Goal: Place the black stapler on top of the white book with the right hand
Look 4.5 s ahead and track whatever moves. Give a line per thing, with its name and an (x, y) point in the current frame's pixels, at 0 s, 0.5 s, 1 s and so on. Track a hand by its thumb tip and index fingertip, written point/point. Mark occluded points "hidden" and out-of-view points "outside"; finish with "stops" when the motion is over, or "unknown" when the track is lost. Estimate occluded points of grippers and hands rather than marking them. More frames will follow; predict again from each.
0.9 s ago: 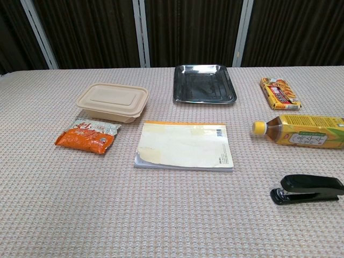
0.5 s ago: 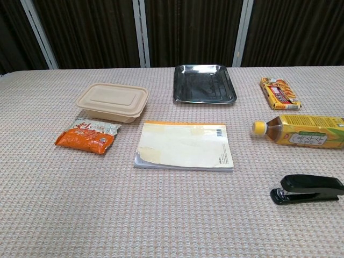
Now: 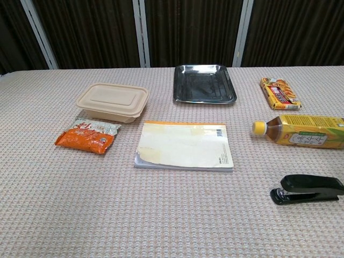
black stapler: (307, 189) (307, 189) (307, 189) (308, 188) (304, 178) (254, 164) (202, 154) (185, 139) (179, 140) (180, 142)
right robot hand: outside (343, 202)/(318, 164) (320, 203)/(303, 175) (309, 196)/(305, 178) (304, 187)/(300, 168) (252, 173)/(248, 155) (202, 161)/(197, 142) (185, 146)/(181, 129) (179, 146)/(174, 129) (181, 146)/(163, 112)

